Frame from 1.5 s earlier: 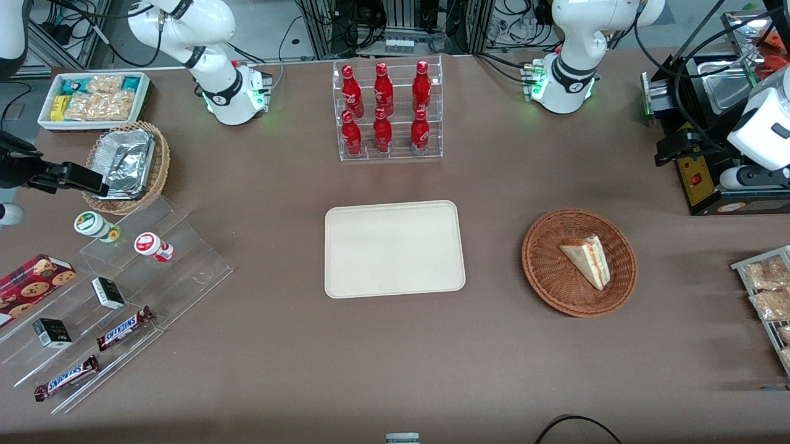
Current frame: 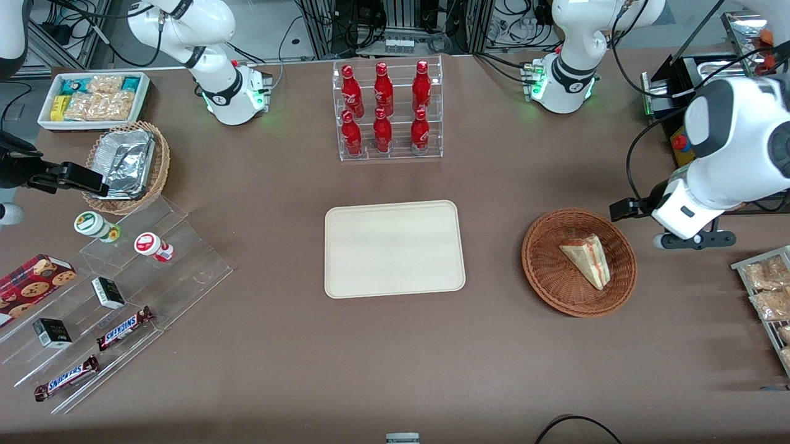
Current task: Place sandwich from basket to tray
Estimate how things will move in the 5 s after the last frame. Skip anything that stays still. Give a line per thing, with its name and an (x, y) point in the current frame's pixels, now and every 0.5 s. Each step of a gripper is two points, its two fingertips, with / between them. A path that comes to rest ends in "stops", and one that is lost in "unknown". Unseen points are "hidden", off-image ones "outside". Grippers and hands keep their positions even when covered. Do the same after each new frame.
triangular sandwich: (589, 260) (589, 260) (589, 260) (589, 260) (589, 260) (589, 260) (589, 258) (560, 253) (517, 254) (450, 256) (409, 255)
gripper: (614, 218)/(654, 216) (598, 230)/(634, 227) (585, 244)/(618, 233) (584, 256)/(610, 236) (580, 256)/(605, 236) (576, 258)/(599, 239) (581, 250)/(591, 243) (576, 241)/(581, 238) (514, 234)/(520, 232) (450, 238)/(456, 237) (404, 241)/(410, 240)

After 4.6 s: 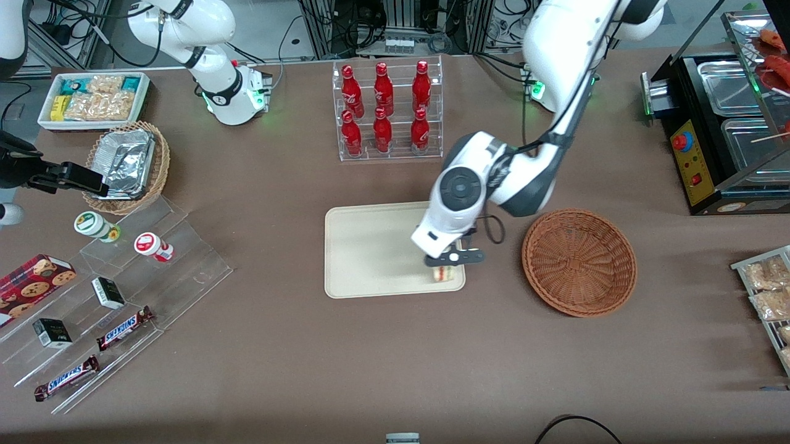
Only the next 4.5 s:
triangular sandwich: (441, 257) (404, 255) stops
gripper: (441, 238)/(447, 238) (402, 241)/(408, 240) (398, 240)/(403, 238) (394, 239)/(403, 237) (379, 245)/(411, 238) (387, 234)/(424, 227) (452, 235)/(492, 230) (526, 218)/(568, 220) (596, 183)/(641, 186) (629, 162)/(677, 165)

